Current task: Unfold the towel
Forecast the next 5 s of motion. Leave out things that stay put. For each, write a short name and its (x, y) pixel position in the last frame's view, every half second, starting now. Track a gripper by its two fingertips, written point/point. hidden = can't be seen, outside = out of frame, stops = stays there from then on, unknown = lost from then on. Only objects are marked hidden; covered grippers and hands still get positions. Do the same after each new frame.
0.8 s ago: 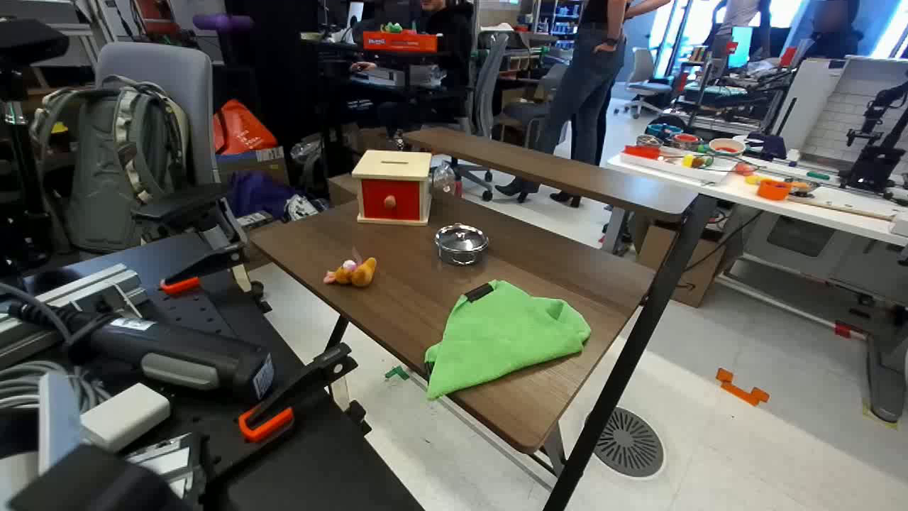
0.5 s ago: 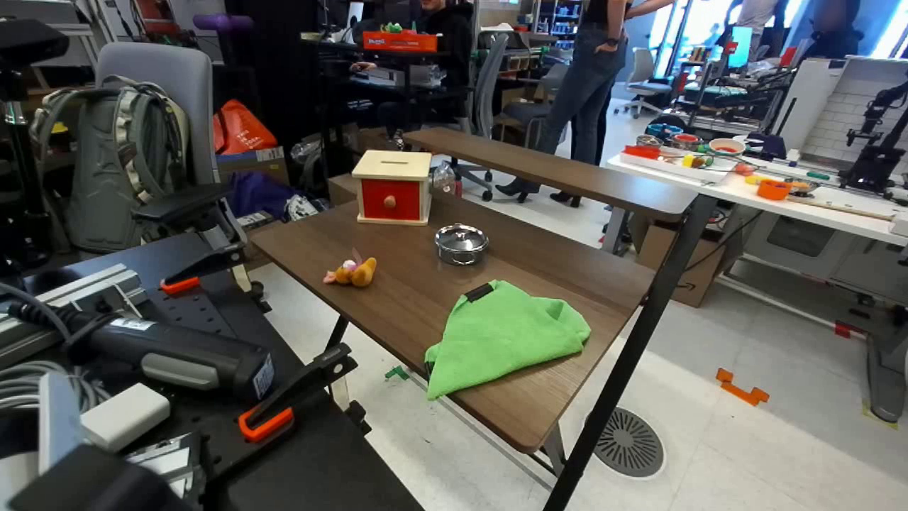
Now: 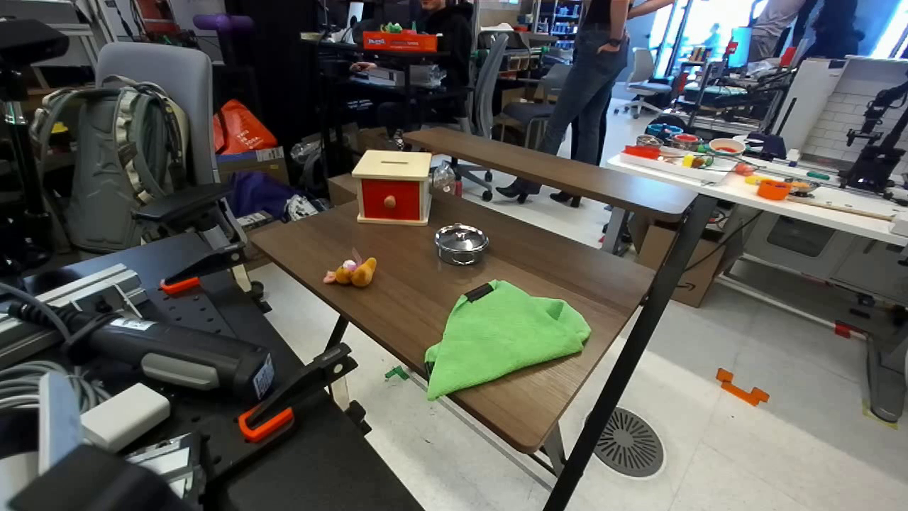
gripper: outside outside outside outside (375, 102)/(380, 101) (375, 178)/(379, 165) (380, 185)/(383, 171) (423, 221)/(421, 199) (451, 262)/(446, 233) (459, 301)/(458, 267) (467, 318)/(467, 283)

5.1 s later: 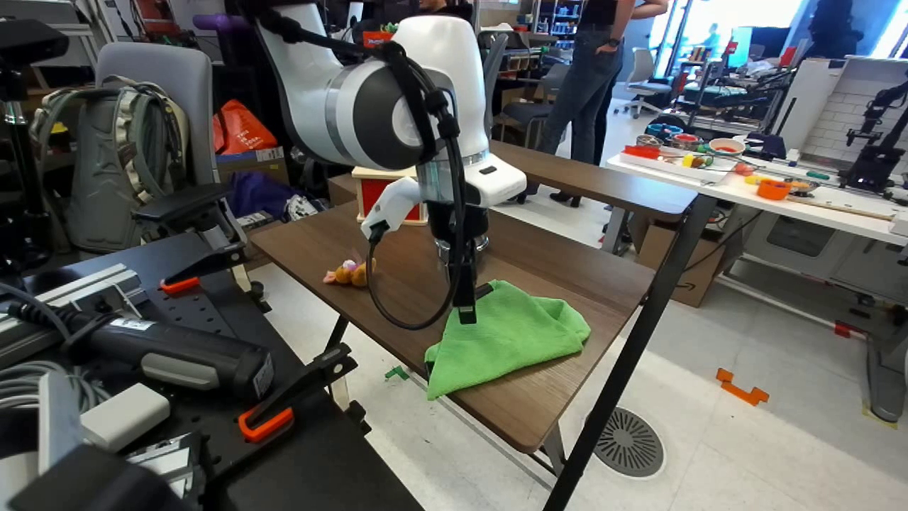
green towel: (502, 335) (502, 335) (502, 335) (501, 331) (497, 322) (494, 312) (488, 308) (488, 324) (482, 351) (479, 369) (478, 374)
gripper: (468, 320)/(468, 285) (475, 309)/(474, 277) (474, 300)/(473, 282) (477, 298)/(477, 296) (477, 281)/(477, 280) (477, 253)/(477, 252) (459, 271)/(459, 270) (441, 324)/(441, 322) (420, 393)/(420, 390) (400, 438)/(408, 412) (391, 450)/(410, 389)

